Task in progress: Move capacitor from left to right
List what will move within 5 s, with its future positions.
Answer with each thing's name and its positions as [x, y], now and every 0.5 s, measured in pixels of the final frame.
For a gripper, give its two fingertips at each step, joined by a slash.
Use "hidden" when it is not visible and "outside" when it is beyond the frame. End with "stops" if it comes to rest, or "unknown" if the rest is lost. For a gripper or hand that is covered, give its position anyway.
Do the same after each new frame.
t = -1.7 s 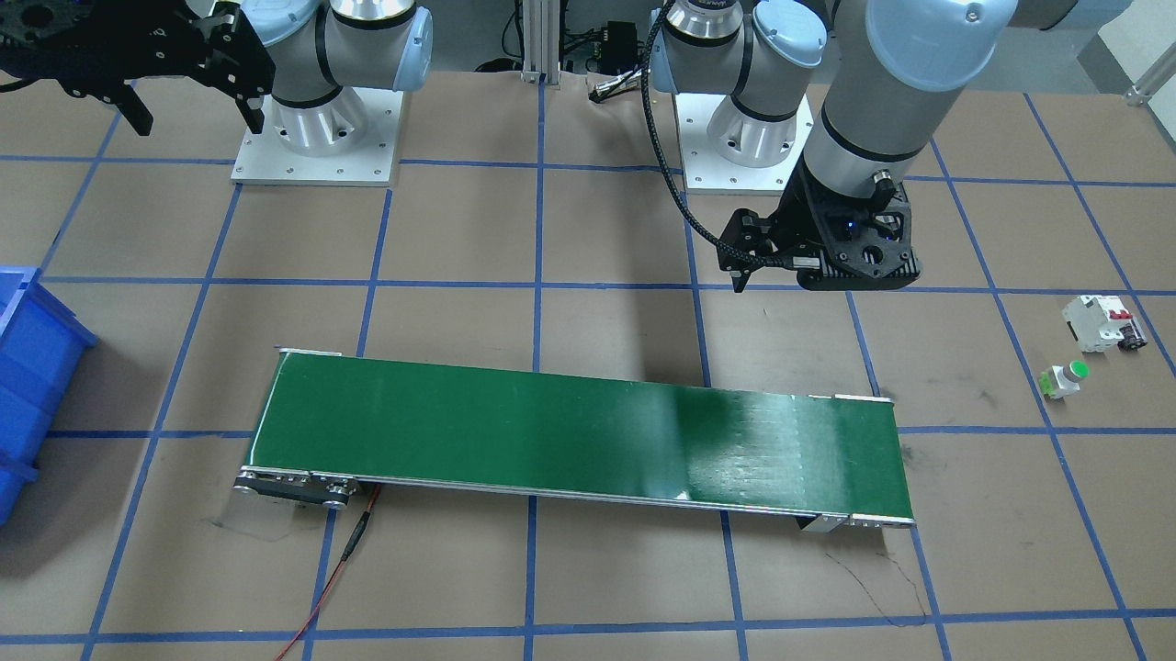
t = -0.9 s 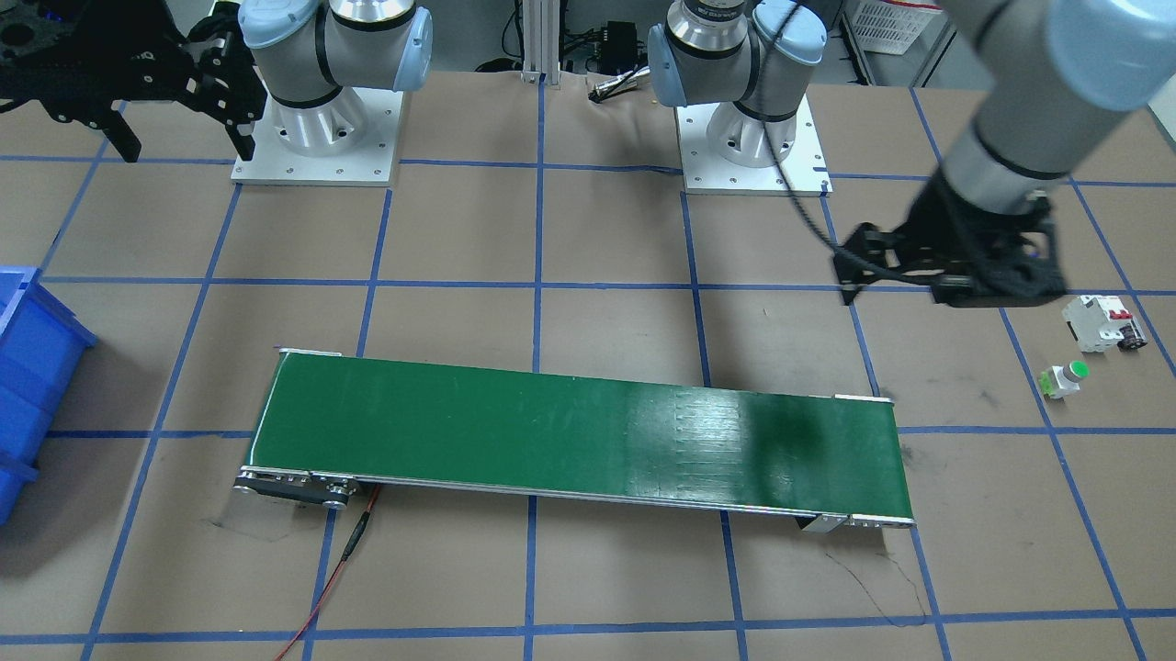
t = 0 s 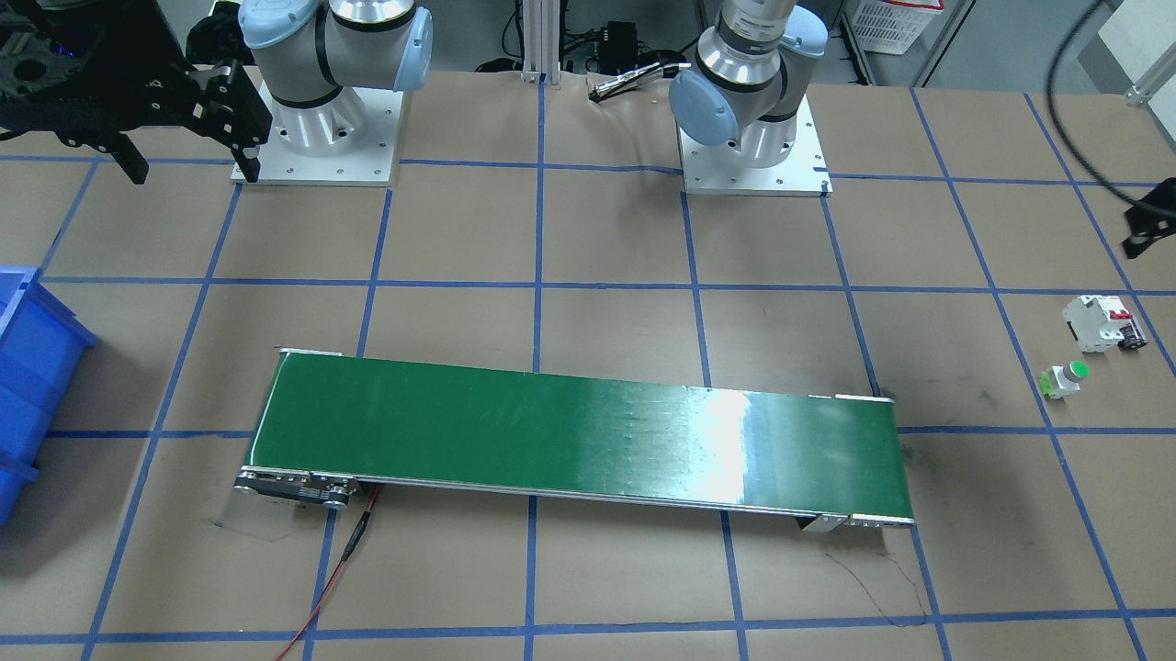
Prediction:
robot's left gripper: outside/[1150, 247] outside outside outside/[1174, 323] outside/[1156, 332] outside/[1140, 337] outside/[1137, 335] [1173, 344]/[1133, 337] [1165, 346]/[1132, 340] stops

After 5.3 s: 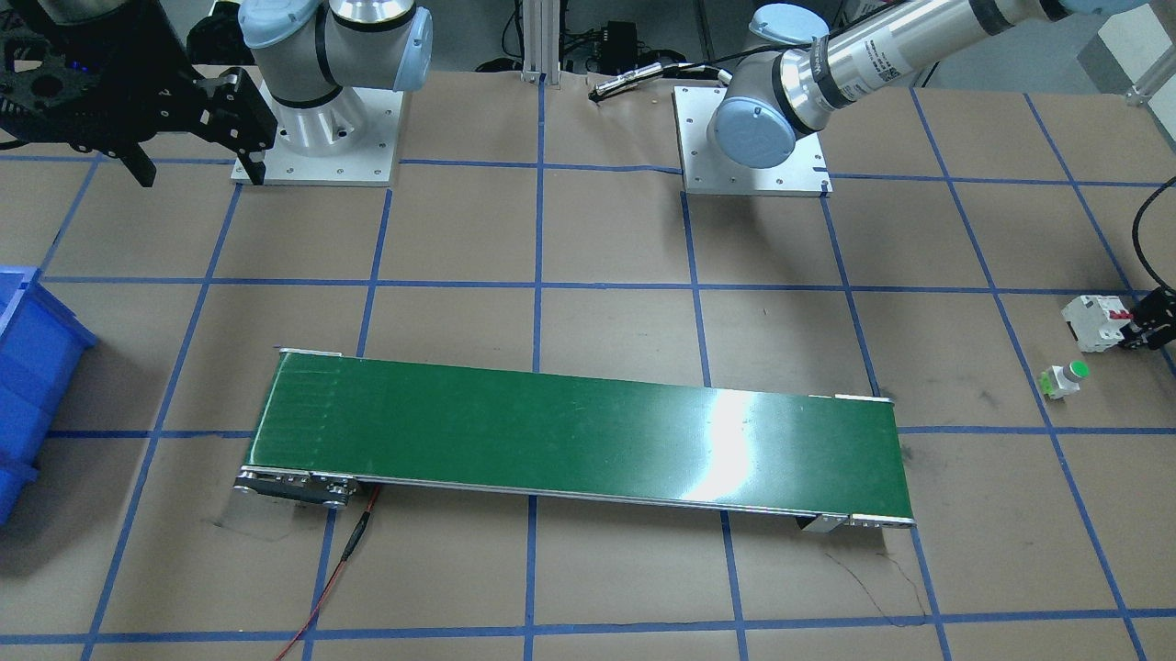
black cylindrical capacitor: [1132, 338] [1134, 328] [1136, 318] hidden hidden hidden [1056, 388] [950, 414] [903, 427] [880, 437] [868, 446]
robot's left gripper: [1152, 347]/[1124, 341] [1139, 345]/[1121, 341] [1139, 330]/[1124, 327] outside/[1161, 302] outside [1169, 355]/[1144, 352] [1050, 408]/[1022, 406] [954, 416]/[927, 415] [908, 432]/[882, 431] [896, 458]/[870, 456] [886, 461]/[861, 458]

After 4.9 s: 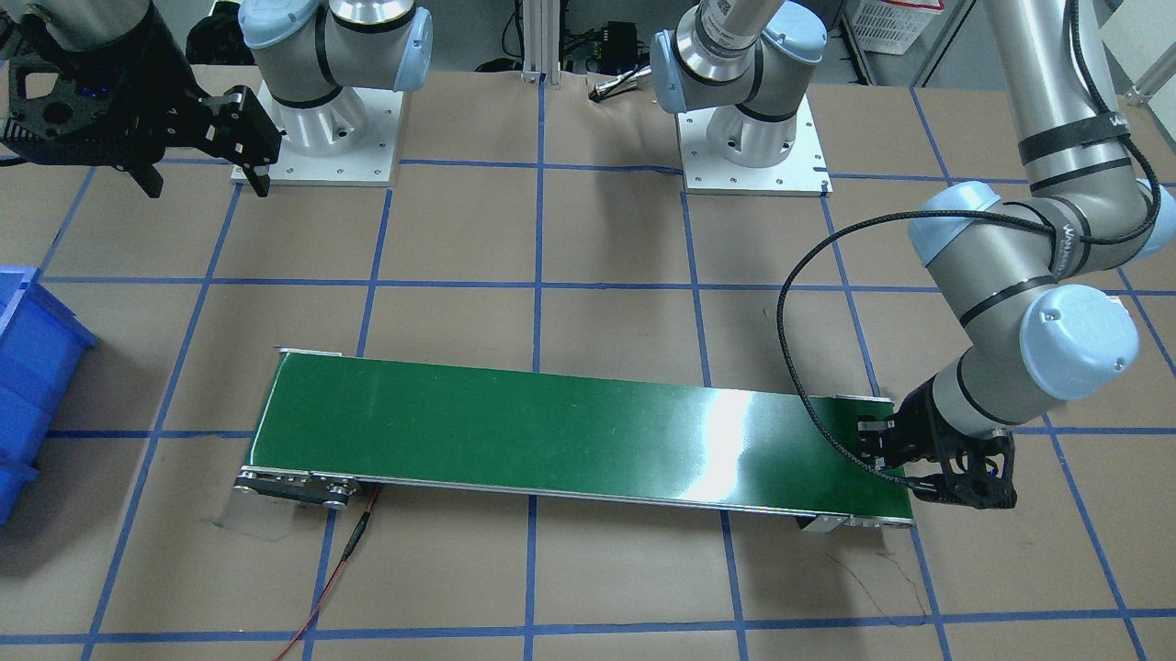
black cylindrical capacitor: [871, 444] [856, 452] [841, 459] [818, 463] [779, 457] [741, 453] [709, 451] [678, 447] [642, 444] [601, 441] [563, 438]
robot's left gripper: [887, 461]/[862, 458] [879, 463]/[854, 461] [883, 484]/[834, 478] [869, 438]/[799, 439] [890, 324]/[812, 324] [877, 245]/[790, 243] [857, 239]/[769, 239] [866, 243]/[775, 243] [890, 247]/[795, 248] [897, 247]/[798, 245] [911, 231]/[807, 230]
robot's right gripper: [264, 192]/[164, 193] [262, 192]/[161, 193] [261, 208]/[161, 210] [274, 237]/[176, 241] [317, 317]/[232, 325] [351, 372]/[279, 381] [346, 394]/[280, 400] [345, 399]/[280, 404] [357, 409]/[295, 415] stops

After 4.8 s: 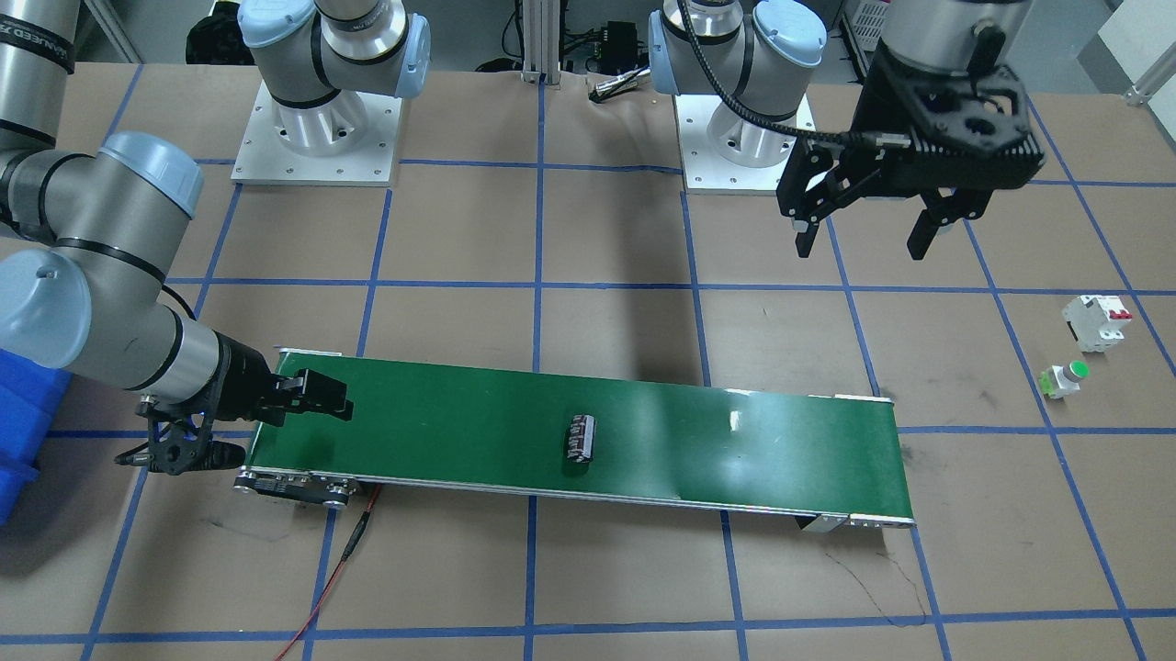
black cylindrical capacitor: [579, 439] [545, 436] [510, 434] [474, 430] [438, 427] [407, 425] [375, 424] [339, 424] [318, 424] hidden hidden
robot's left gripper: [910, 251]/[807, 249] [902, 221]/[801, 219] [909, 229]/[809, 229] [900, 224]/[800, 221] [891, 249]/[793, 247] [896, 238]/[796, 236] [882, 246]/[784, 242] [861, 249]/[765, 241] [855, 249]/[760, 240] [856, 233]/[762, 224] [857, 230]/[762, 221]
robot's right gripper: [351, 413]/[288, 419] [354, 409]/[292, 415] [355, 409]/[293, 414] [357, 409]/[295, 414] [360, 409]/[298, 413] [374, 407]/[311, 409] [390, 402]/[329, 405] [363, 404]/[322, 405] [299, 411]/[272, 411] [70, 395]/[36, 400] outside

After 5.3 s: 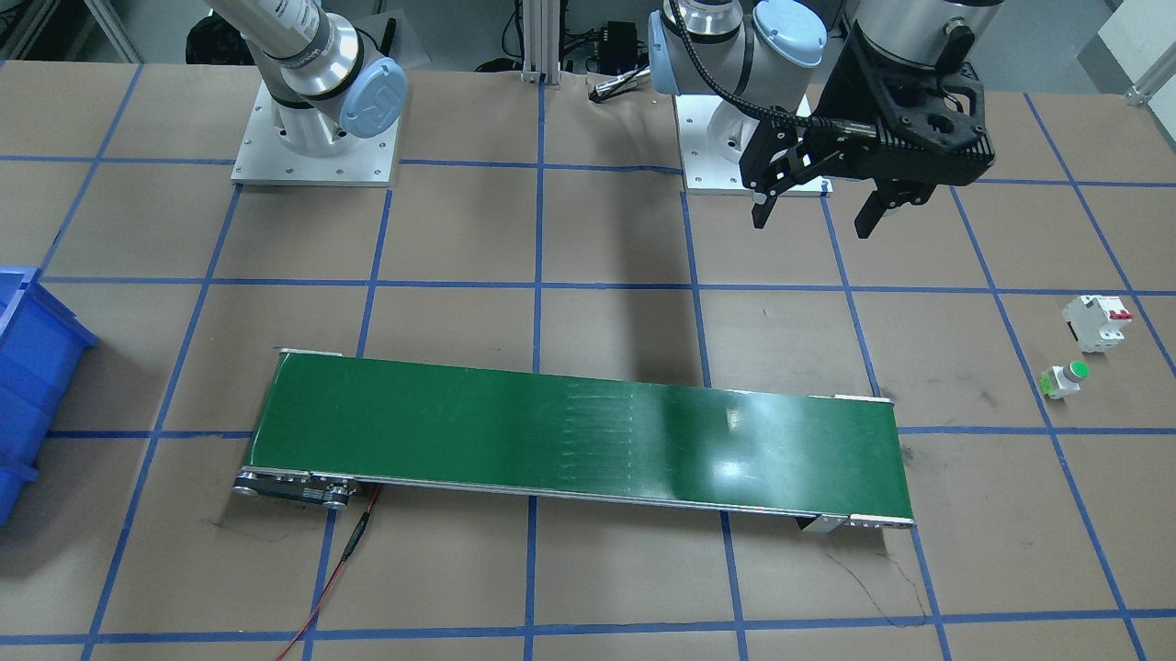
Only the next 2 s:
robot's left gripper: [857, 229]/[762, 220] [862, 216]/[766, 207] [861, 202]/[764, 193] [862, 193]/[769, 186] [910, 183]/[811, 186]
robot's right gripper: outside outside outside [162, 214]/[54, 231] [362, 168]/[263, 178]

